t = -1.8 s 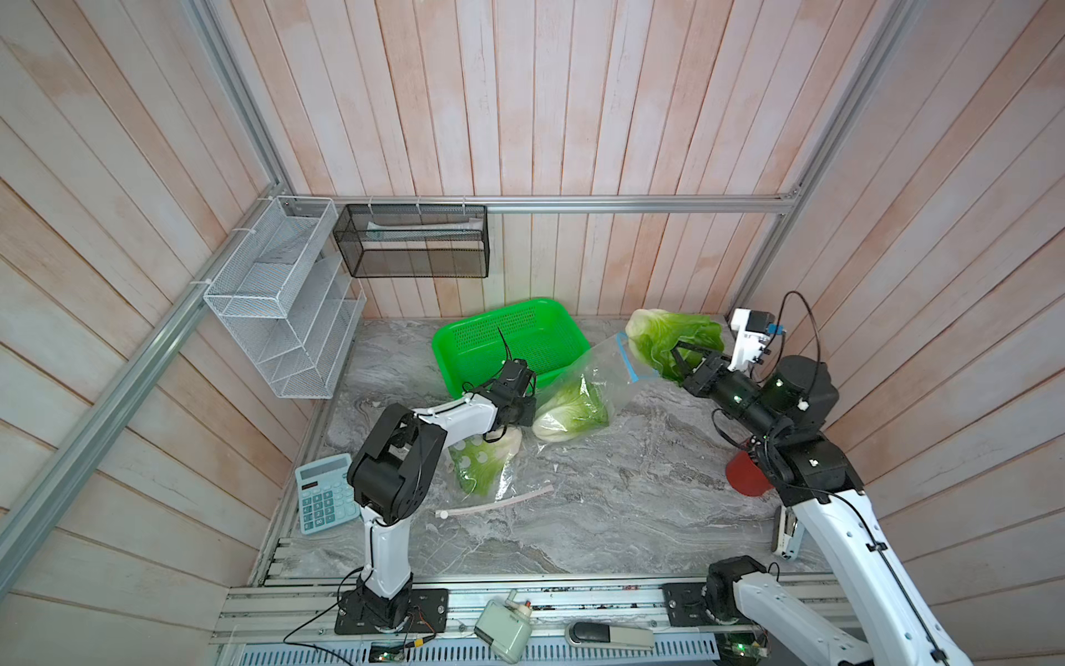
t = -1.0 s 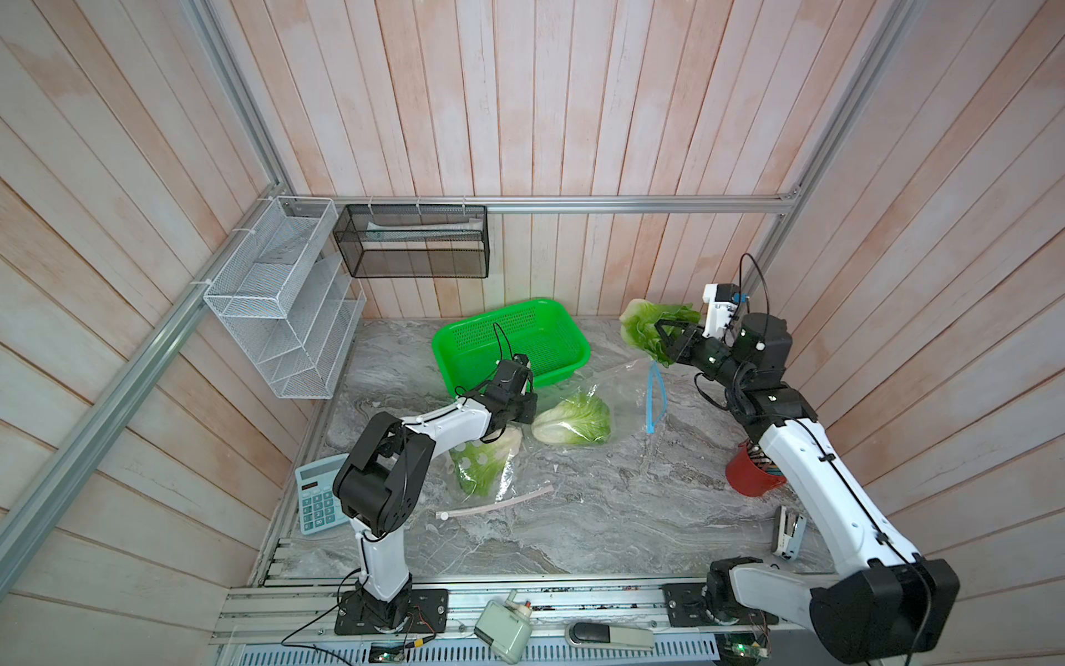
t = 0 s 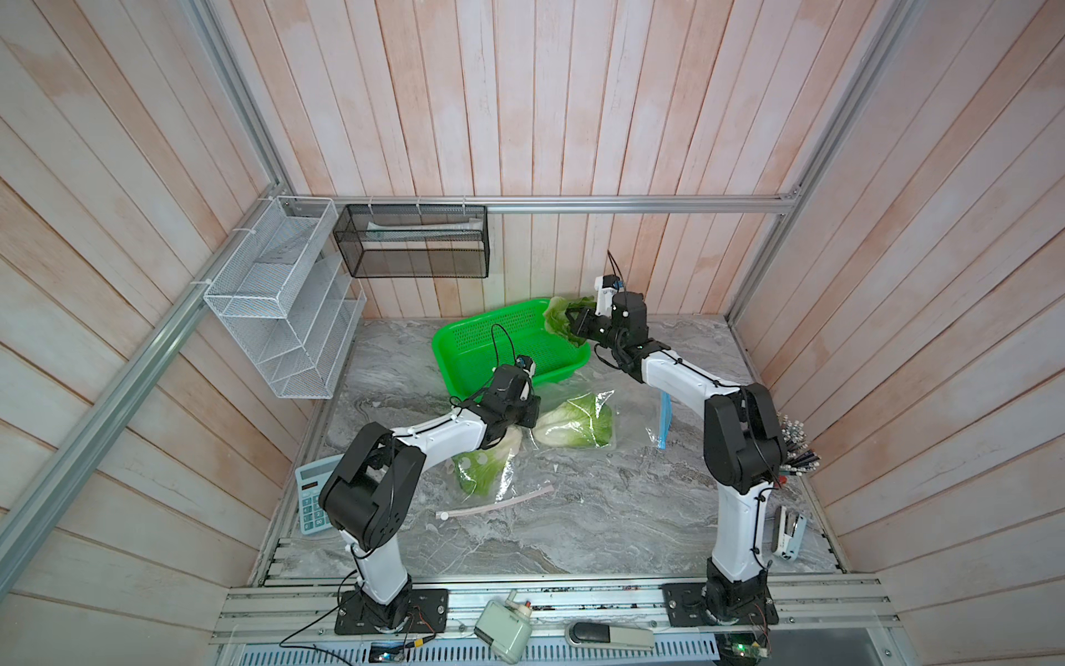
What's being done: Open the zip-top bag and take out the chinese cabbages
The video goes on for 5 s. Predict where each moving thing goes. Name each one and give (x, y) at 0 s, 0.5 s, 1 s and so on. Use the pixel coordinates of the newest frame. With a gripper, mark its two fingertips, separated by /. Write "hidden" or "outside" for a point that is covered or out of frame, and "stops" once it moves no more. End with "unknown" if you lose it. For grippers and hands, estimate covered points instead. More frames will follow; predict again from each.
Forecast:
leafy green chinese cabbage: (572, 320) (566, 318) (556, 336) (555, 340) (554, 342) stops
robot's right gripper: (566, 311)/(566, 311) (563, 316)/(564, 316) (544, 328)/(544, 328) (545, 336)/(546, 336) (548, 340)/(554, 343) (559, 323)/(573, 333) (605, 329)/(625, 336) (686, 356)/(704, 364) (676, 397)/(687, 404) (661, 407)/(668, 412) (636, 412)/(642, 416)

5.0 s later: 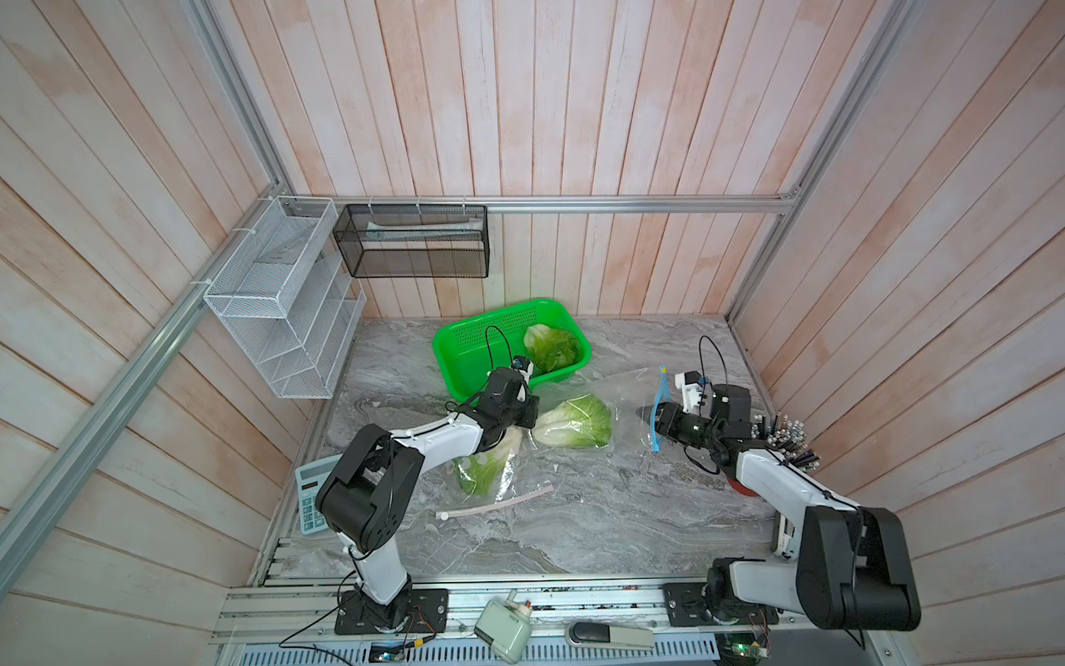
pale green chinese cabbage: (574, 423) (572, 425) (572, 426) (571, 429) (566, 431) (564, 433) (563, 431) (567, 431) (576, 431) (592, 429) (610, 426)
clear bag with blue zip: (597, 413) (589, 418) (588, 421) (583, 424) (576, 428) (574, 429) (573, 430) (576, 428) (581, 428) stops
robot's right gripper: (638, 411)/(644, 415) (618, 419)/(626, 422) (612, 422)/(618, 423) (604, 427)/(611, 428) (591, 432)/(597, 432) (592, 436)/(596, 436) (589, 440)/(593, 440) (593, 431)/(593, 431) (602, 432)/(602, 432) (618, 427)/(618, 427) (622, 419)/(622, 419)

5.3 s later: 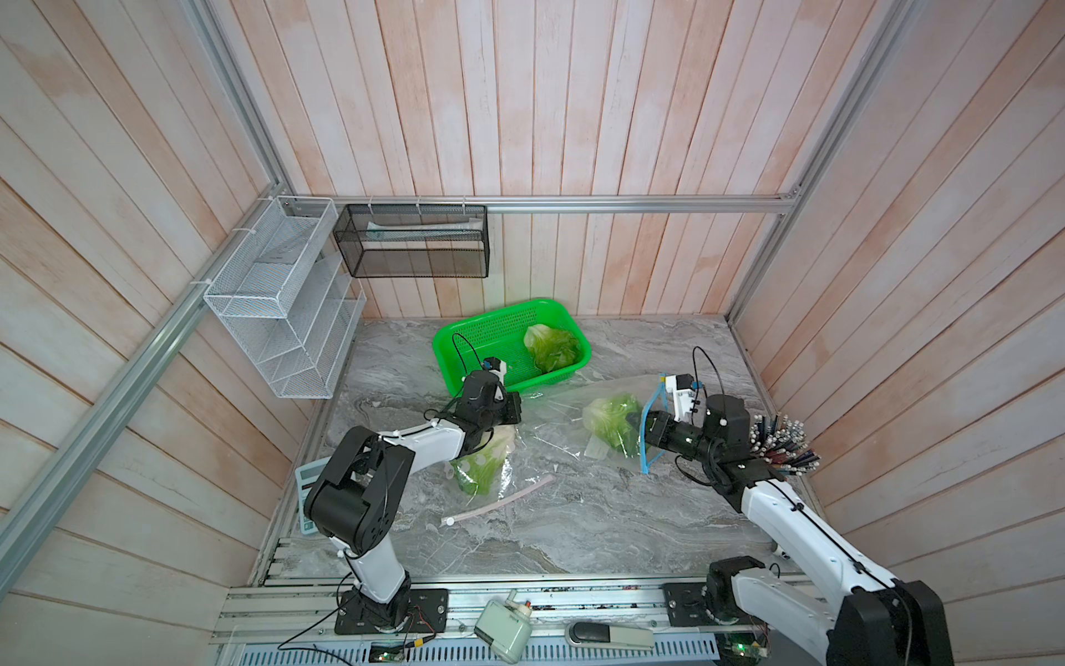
pale green chinese cabbage: (617, 423) (639, 416) (667, 408) (685, 383) (649, 357) (601, 342) (565, 333) (535, 330) (520, 342) (516, 349) (512, 355)
robot's right gripper: (629, 416)/(629, 416) (648, 412)/(648, 412) (681, 397)/(682, 398) (703, 368)/(703, 368) (655, 351)/(655, 351) (607, 328)/(607, 328) (559, 316)/(560, 316) (523, 316)/(524, 316) (510, 331)/(511, 331) (510, 342)/(521, 345) (535, 320)/(553, 329)

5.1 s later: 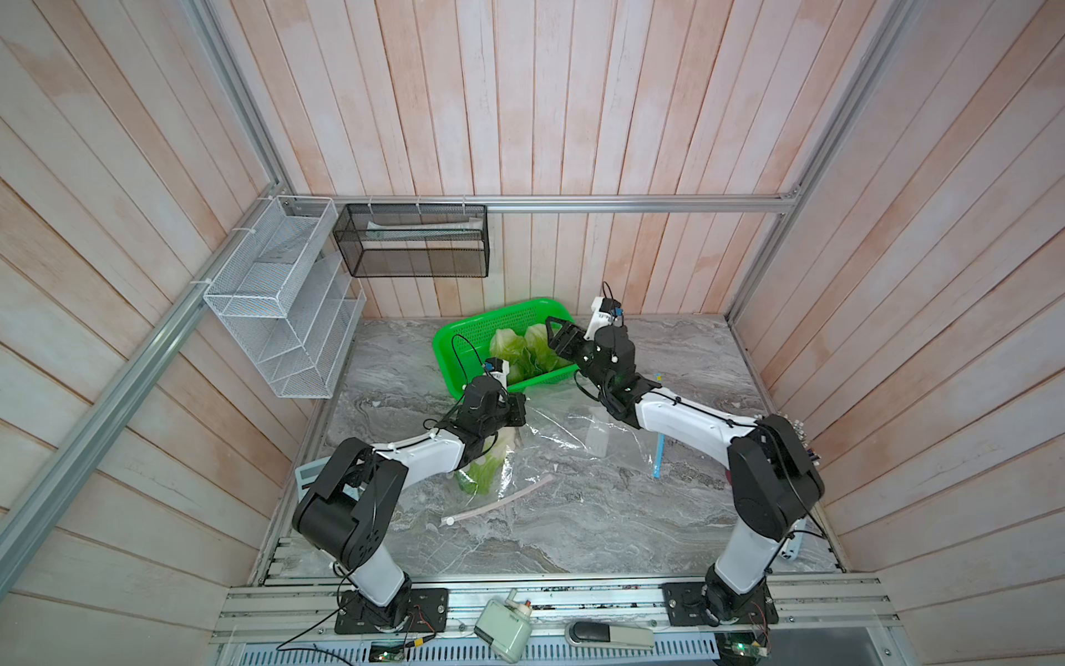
pale green chinese cabbage: (483, 456) (483, 456) (483, 456) (483, 456) (483, 456) (483, 456) (483, 455) (484, 448) (491, 435) (493, 430) (495, 426)
clear bag with blue zip: (599, 430) (619, 423) (625, 421) (632, 419) stops
clear dotted bag with pink zip: (486, 465) (486, 465) (486, 465) (486, 465) (486, 465) (486, 465) (486, 464) (489, 455) (495, 441) (496, 434) (498, 429)
robot's left gripper: (525, 398)/(526, 398) (551, 381)/(552, 381) (557, 380)/(581, 376) (505, 350)/(544, 349) (406, 364)/(445, 350) (391, 393)/(429, 375) (390, 403)/(427, 383) (390, 406)/(427, 386) (409, 408)/(442, 397) (466, 411)/(483, 416) (499, 426)/(510, 435)
robot's right gripper: (547, 319)/(567, 328) (619, 327)/(638, 336) (628, 348)/(649, 351) (570, 394)/(596, 377) (486, 491)/(496, 457) (463, 534)/(463, 505) (459, 529)/(459, 506) (468, 497)/(468, 496) (486, 463)/(486, 462) (505, 445)/(505, 444) (516, 434)/(517, 433)

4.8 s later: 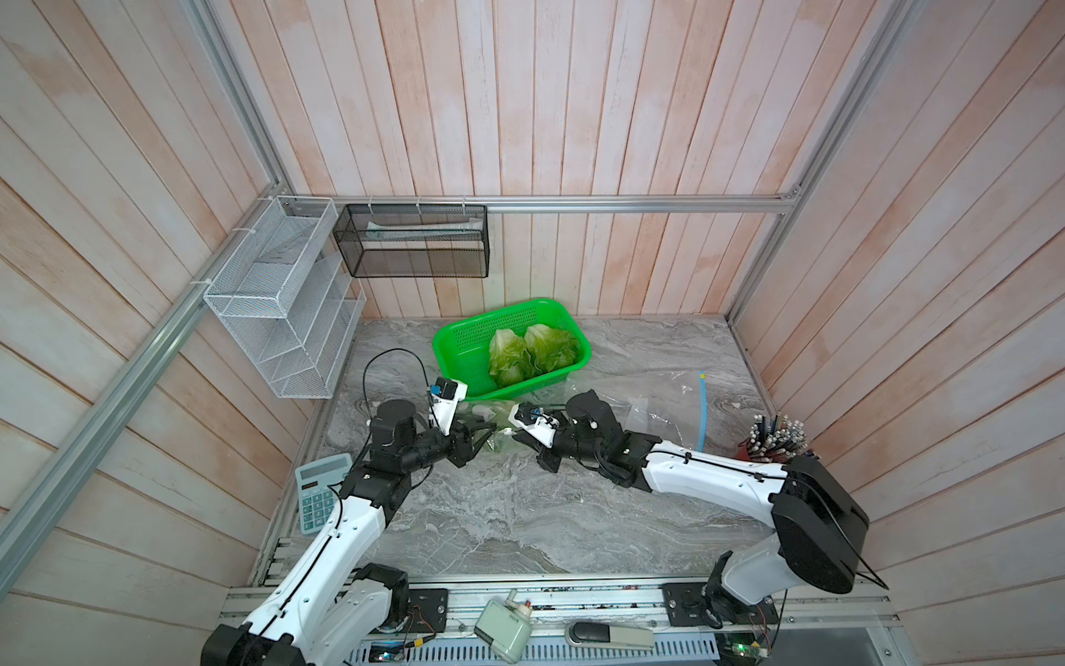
pale green chinese cabbage: (494, 426) (496, 425) (497, 423) (498, 423) (498, 423) (498, 423) (498, 423) (498, 423) (498, 426) (499, 433) (505, 446)
robot's left gripper: (484, 419)/(496, 427) (508, 431)/(516, 439) (510, 431)/(511, 432) (510, 431)/(511, 431) (511, 429)/(512, 429) (510, 430)/(511, 431) (510, 430)/(511, 430) (509, 428)/(509, 429) (491, 412)/(491, 413) (464, 402)/(465, 402) (444, 388)/(444, 388)
robot's right gripper: (514, 437)/(514, 436) (518, 432)/(519, 432) (519, 432)/(520, 431) (519, 433)/(521, 430) (517, 436)/(524, 419) (513, 433)/(518, 418) (512, 434)/(515, 425) (513, 431)/(514, 427) (527, 426)/(528, 422) (555, 437)/(556, 434) (585, 457)/(587, 454)

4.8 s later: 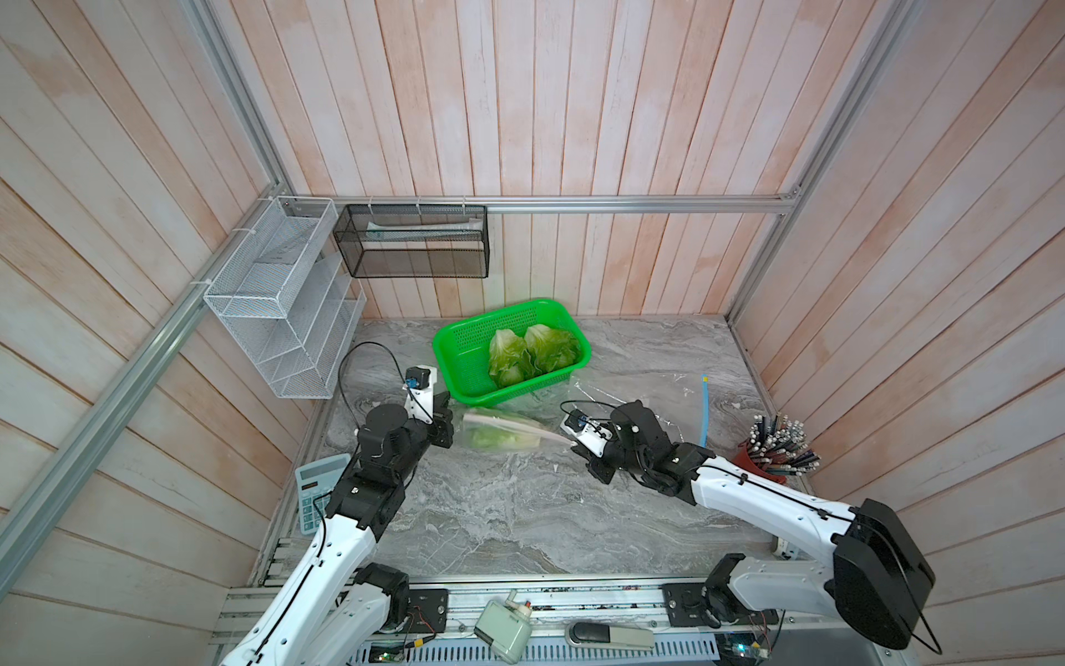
pale green chinese cabbage: (501, 438) (511, 458) (514, 456) stops
clear dotted bag with pink zip: (508, 435) (516, 461) (517, 460) (517, 456) (517, 456) (516, 455) (516, 454) (516, 453) (521, 457) stops
robot's left gripper: (449, 394)/(450, 394) (464, 393)/(464, 394) (518, 435)/(533, 447) (528, 449)/(542, 459) (521, 450)/(531, 457) (517, 451)/(525, 456) (515, 453)/(521, 456) (518, 459)/(518, 459) (545, 455)/(545, 455) (547, 461)/(547, 461) (559, 463)/(560, 463)
robot's right gripper: (573, 448)/(575, 445) (581, 447)/(583, 444) (573, 436)/(576, 433) (569, 429)/(571, 426) (569, 430)/(571, 427) (568, 429)/(570, 426) (567, 429)/(569, 426) (565, 430)/(567, 427) (578, 415)/(593, 404) (577, 453)/(592, 449) (563, 465)/(572, 465)

